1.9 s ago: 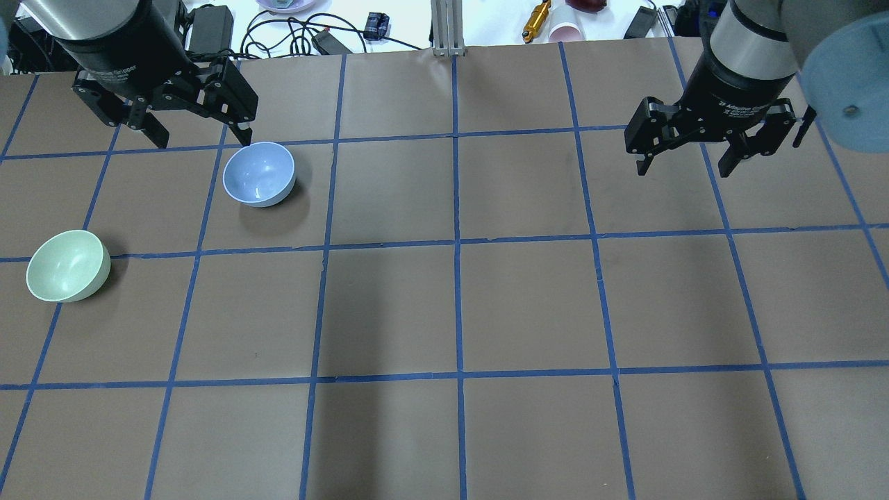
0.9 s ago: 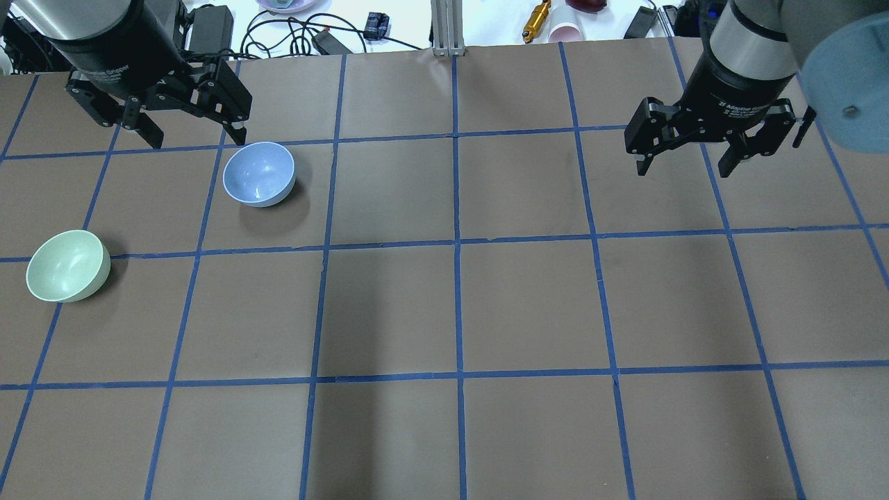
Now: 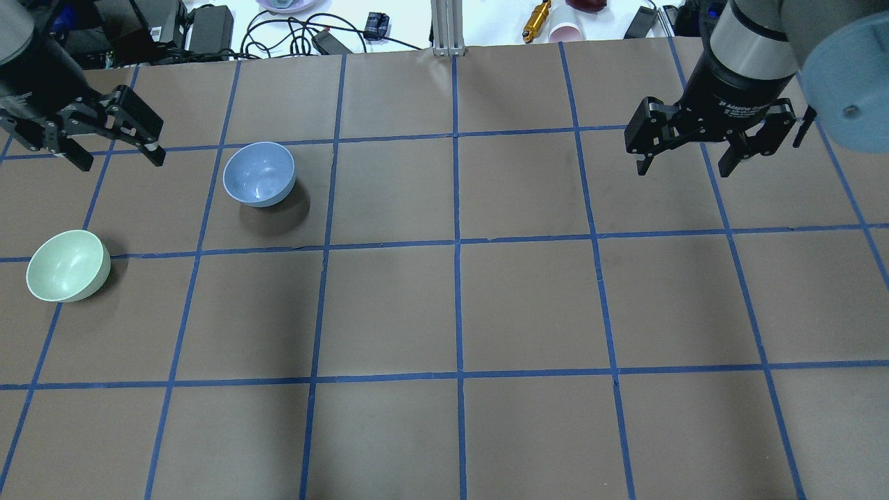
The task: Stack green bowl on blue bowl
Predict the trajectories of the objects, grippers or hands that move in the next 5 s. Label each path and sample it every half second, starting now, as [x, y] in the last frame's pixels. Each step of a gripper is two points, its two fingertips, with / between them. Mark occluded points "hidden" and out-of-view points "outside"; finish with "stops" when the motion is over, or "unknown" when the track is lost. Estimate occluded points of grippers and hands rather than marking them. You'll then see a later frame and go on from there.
left gripper: [86, 168]/[158, 164] [52, 187]/[117, 184] [2, 219]/[50, 219] [0, 248]/[40, 246] [5, 267]/[53, 263] [12, 270]/[61, 268] [19, 272]/[69, 273] [28, 274]/[74, 278] [39, 275]/[71, 279] [41, 274]/[64, 276] [36, 273]/[55, 273]

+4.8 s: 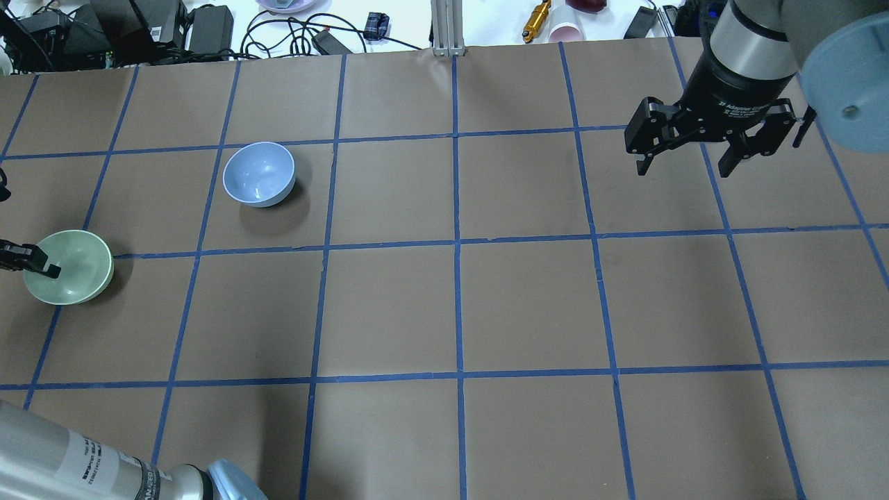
green bowl: [68, 268] [61, 264] [49, 232] [84, 200] [150, 157] [214, 137] [233, 149] [238, 153] [240, 151] [245, 154] [254, 168]
left gripper: [39, 272]/[57, 272] [32, 270]/[50, 270] [21, 240]/[41, 240] [55, 207]/[74, 209] [118, 166]/[137, 169] [182, 148]/[200, 153] [202, 160]/[220, 164] [207, 165]/[224, 168] [209, 163]/[226, 166] [214, 163]/[233, 162] [215, 168]/[243, 152]

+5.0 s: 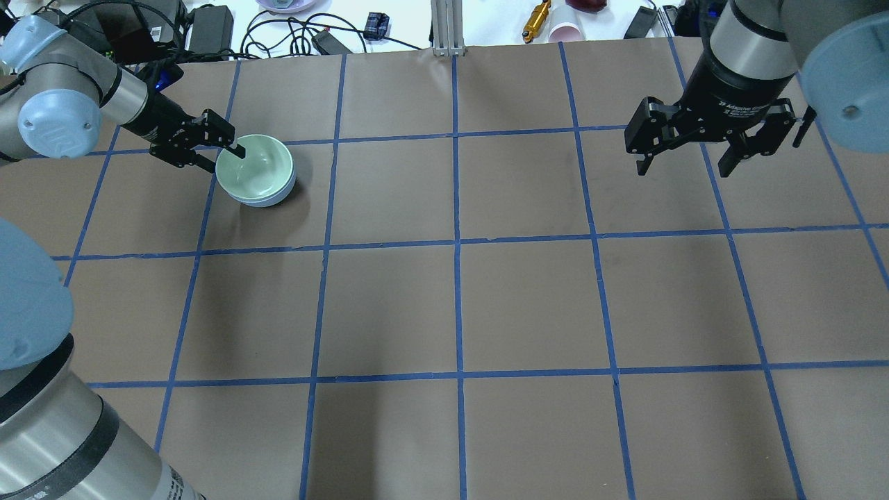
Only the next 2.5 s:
left gripper: [217, 169]/[243, 153] [201, 152]/[245, 140] [184, 133]/[241, 124] [185, 120]/[255, 114] [187, 128]/[264, 122] [172, 147]/[253, 144]

